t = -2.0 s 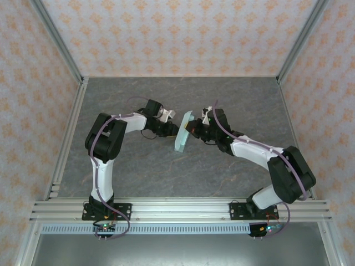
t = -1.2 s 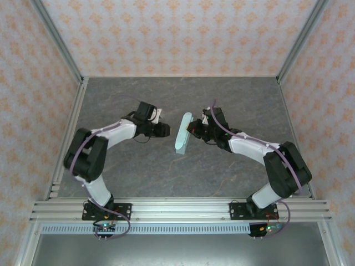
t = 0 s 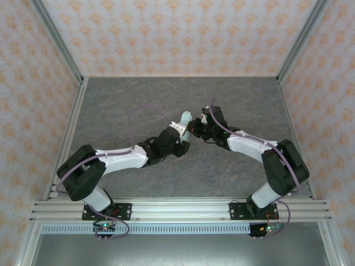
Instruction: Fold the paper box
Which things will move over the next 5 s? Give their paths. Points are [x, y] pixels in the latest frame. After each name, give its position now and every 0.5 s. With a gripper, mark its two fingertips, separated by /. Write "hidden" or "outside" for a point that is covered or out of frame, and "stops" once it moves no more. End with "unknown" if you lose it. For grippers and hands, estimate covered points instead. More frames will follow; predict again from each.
mint green paper box: [184, 132] [183, 130] [183, 133] [183, 138] [183, 143] stops
robot's left gripper: [177, 137]/[187, 143] [177, 136]/[184, 140] [168, 131]/[173, 136] [168, 136]/[170, 143] [171, 138]/[171, 145] stops
robot's right gripper: [187, 127]/[187, 127] [190, 125]/[193, 127] [203, 116]/[210, 117] [198, 130]/[205, 124] [198, 141]/[203, 132] [197, 145]/[201, 136] [196, 141]/[200, 134] [197, 143]/[201, 135] [198, 142]/[201, 136] [198, 140]/[201, 134] [199, 139]/[201, 134]

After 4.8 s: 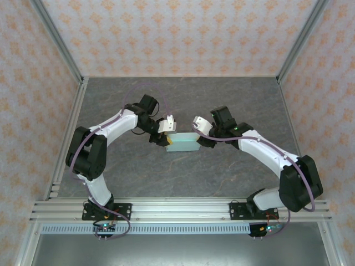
robot's right gripper: [199, 139]/[201, 134] [200, 137]/[201, 133] [200, 136]/[202, 133] [202, 137]/[205, 132] [205, 140]/[209, 133] [207, 142]/[210, 136] [206, 139]/[208, 135] [205, 138]/[206, 136] [206, 136]/[206, 136] [205, 132]/[205, 132] [204, 128]/[204, 128]

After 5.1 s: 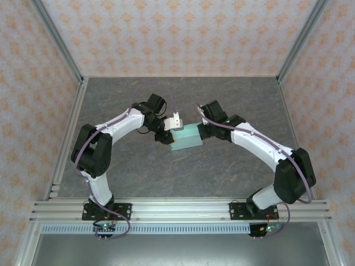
robot's right gripper: [204, 129]/[204, 129] [205, 129]/[205, 129] [204, 129]/[204, 129] [205, 129]/[205, 129] [204, 130]/[204, 130] [204, 130]/[204, 130] [205, 129]/[205, 129] [205, 132]/[205, 132] [205, 134]/[205, 134] [205, 130]/[212, 129] [203, 130]/[208, 129]

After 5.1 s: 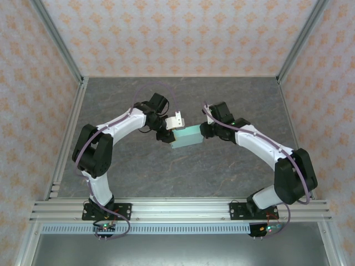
robot's left gripper: [174, 133]/[175, 139] [174, 133]/[175, 139] [173, 133]/[174, 139] [173, 131]/[174, 139] [170, 129]/[172, 141] [160, 130]/[166, 139] [163, 130]/[170, 135] [167, 132]/[170, 134] [169, 133]/[169, 133] [169, 132]/[169, 132] [170, 129]/[170, 129]

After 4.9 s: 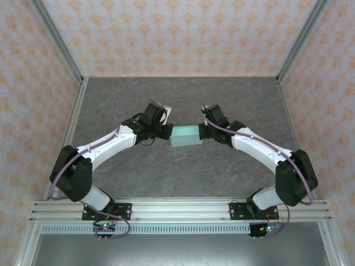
robot's right gripper: [204, 128]/[204, 128] [204, 128]/[204, 128] [204, 128]/[204, 128] [204, 128]/[204, 128] [204, 128]/[204, 128] [204, 128]/[204, 128] [204, 130]/[204, 130] [203, 132]/[206, 132] [205, 128]/[214, 128] [199, 126]/[207, 129] [200, 127]/[205, 130]

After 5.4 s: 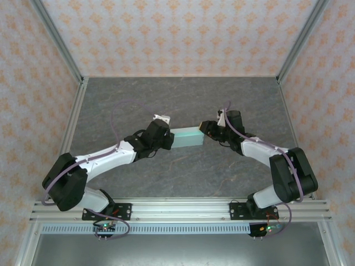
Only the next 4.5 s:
robot's left gripper: [166, 135]/[171, 136] [163, 136]/[171, 139] [162, 132]/[172, 130] [167, 132]/[174, 129] [169, 132]/[173, 130] [170, 131]/[172, 131] [167, 135]/[173, 133] [163, 137]/[172, 135] [166, 140]/[174, 138] [170, 142]/[176, 140]
robot's right gripper: [200, 127]/[204, 129] [199, 127]/[203, 129] [199, 127]/[203, 129] [199, 127]/[203, 129] [200, 128]/[203, 130] [200, 128]/[203, 130] [200, 128]/[203, 130] [200, 129]/[203, 130] [200, 129]/[203, 131] [201, 134]/[205, 135]

